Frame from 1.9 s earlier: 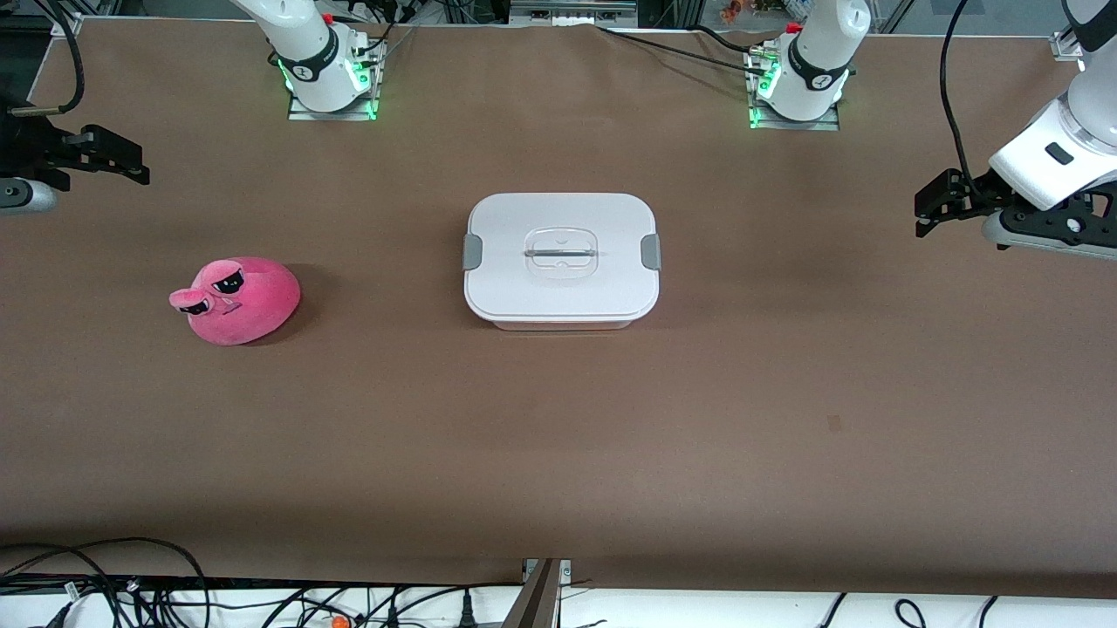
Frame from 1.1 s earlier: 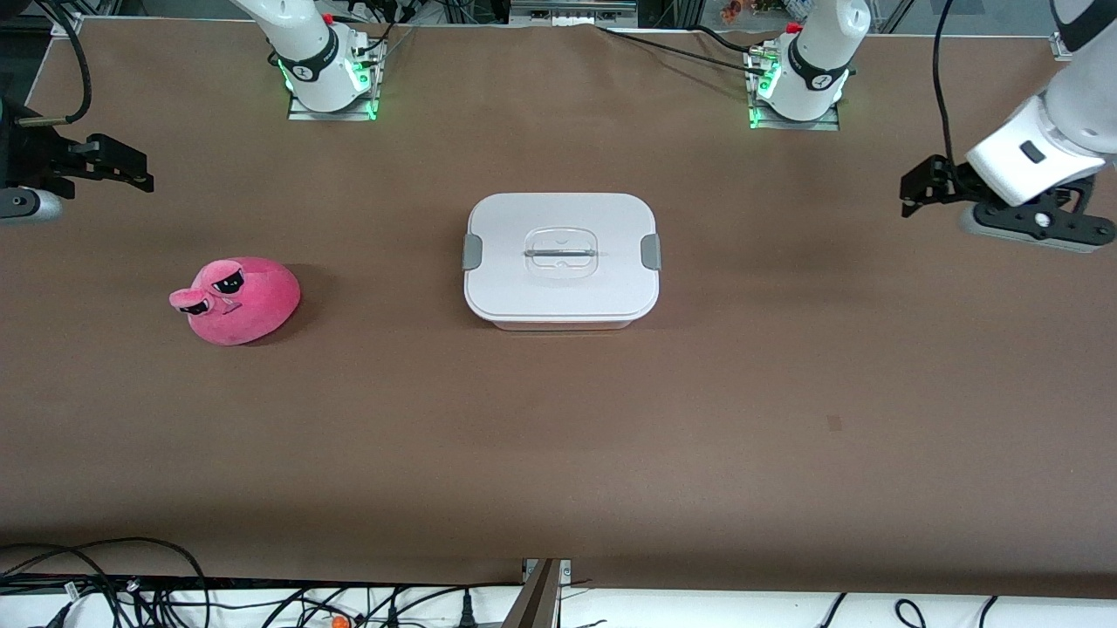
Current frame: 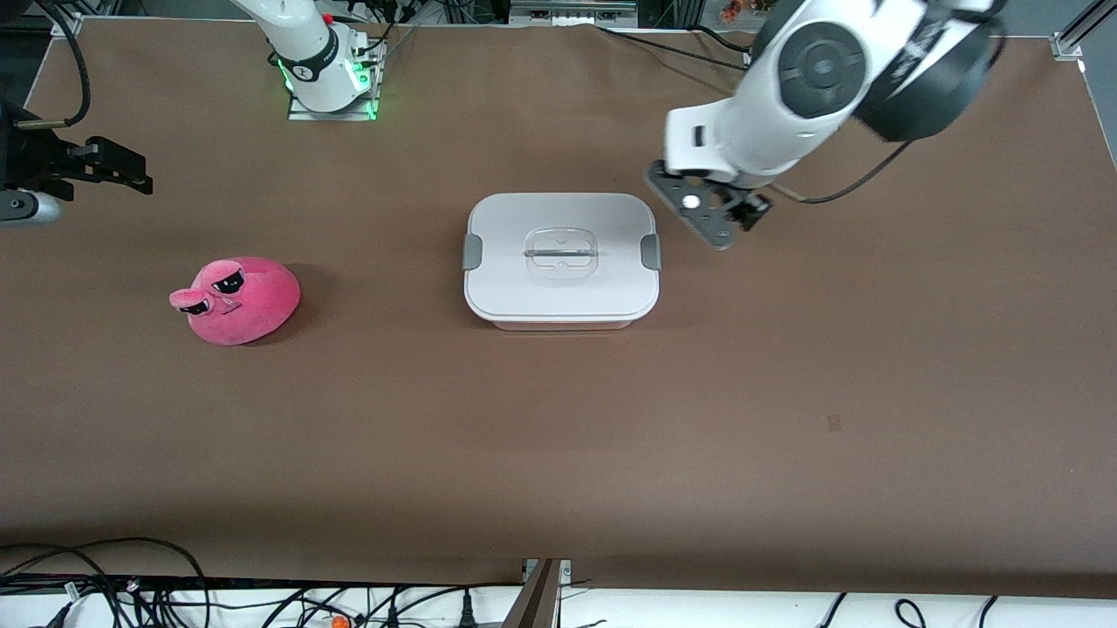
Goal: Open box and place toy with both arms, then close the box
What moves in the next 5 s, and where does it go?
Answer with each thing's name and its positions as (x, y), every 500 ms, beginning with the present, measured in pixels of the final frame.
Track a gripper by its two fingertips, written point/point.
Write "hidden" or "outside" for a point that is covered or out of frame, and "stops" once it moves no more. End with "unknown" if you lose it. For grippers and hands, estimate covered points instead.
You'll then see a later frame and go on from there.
white box lid with grey clips: (562, 256) (562, 256) (562, 256) (562, 256) (569, 254) (615, 238) (661, 223) (773, 249) (911, 277) (967, 284) (991, 287)
pink plush toy: (239, 300) (239, 300) (239, 300) (239, 300) (240, 300) (245, 302) (250, 303) (264, 308) (297, 291) (361, 269) (435, 247)
robot's left gripper: (681, 172)/(725, 216) (589, 195)/(611, 245) (573, 229)/(581, 279) (561, 233)/(563, 269) (566, 244)/(566, 248) (567, 229)/(567, 233) (633, 201)/(633, 205) (771, 240)/(771, 244) (911, 273)/(911, 278) (1020, 275)/(1020, 280) (1016, 277)/(1016, 282)
robot's right gripper: (74, 193)/(147, 187) (89, 213)/(158, 208) (81, 250)/(142, 243) (140, 270)/(188, 255) (172, 262)/(215, 242) (172, 281)/(217, 260) (210, 294)/(241, 278) (236, 305)/(247, 298) (269, 285)/(271, 283) (372, 246)/(374, 244) (459, 210)/(461, 208)

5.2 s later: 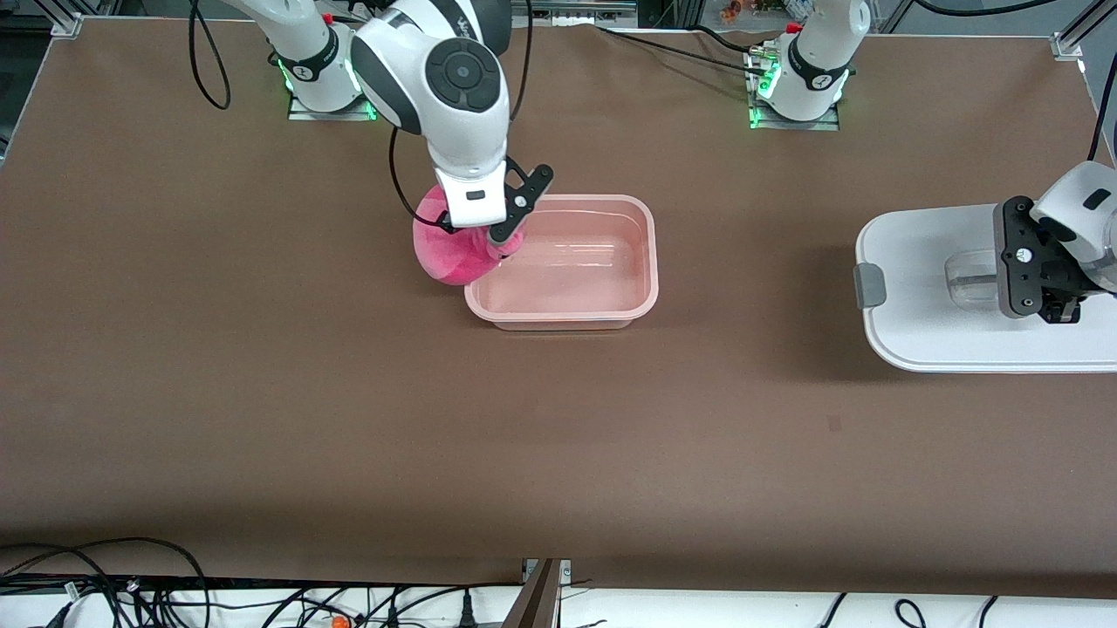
white box lid with grey clips: (1002, 288) (1002, 288) (1002, 288) (967, 280) (813, 265) (639, 249) (576, 248) (563, 258) stops
pink plush toy: (466, 237) (490, 240) (536, 268) (546, 272) (546, 272) (546, 272) hidden hidden hidden hidden hidden
robot's left gripper: (1016, 277)/(1016, 282) (1016, 277)/(1016, 282) (1016, 277)/(1016, 282) (985, 271)/(985, 275) (797, 253)/(797, 257) (642, 245)/(642, 249) (575, 236)/(576, 240) (566, 249)/(566, 253) stops
robot's right gripper: (471, 220)/(473, 218) (491, 242)/(513, 219) (430, 233)/(477, 197) (263, 277)/(329, 259) (129, 283)/(199, 280) (28, 220)/(104, 226) (22, 182)/(99, 188) (29, 170)/(105, 175) (36, 179)/(110, 184) stops

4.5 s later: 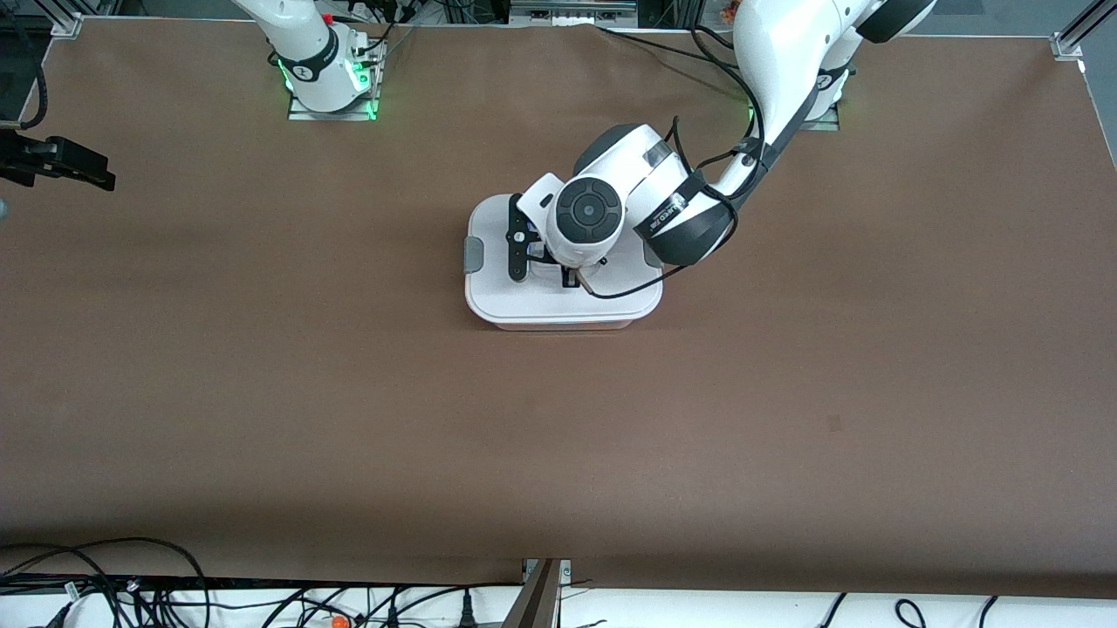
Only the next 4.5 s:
robot's left gripper: (569, 252)/(569, 255) (568, 251)/(568, 255) (568, 251)/(568, 254) (566, 255)/(566, 259) (573, 253)/(572, 273) (601, 228)/(609, 281) (643, 209)/(673, 260) (788, 231)/(844, 275) (933, 231)/(1010, 255) (924, 233)/(997, 244)

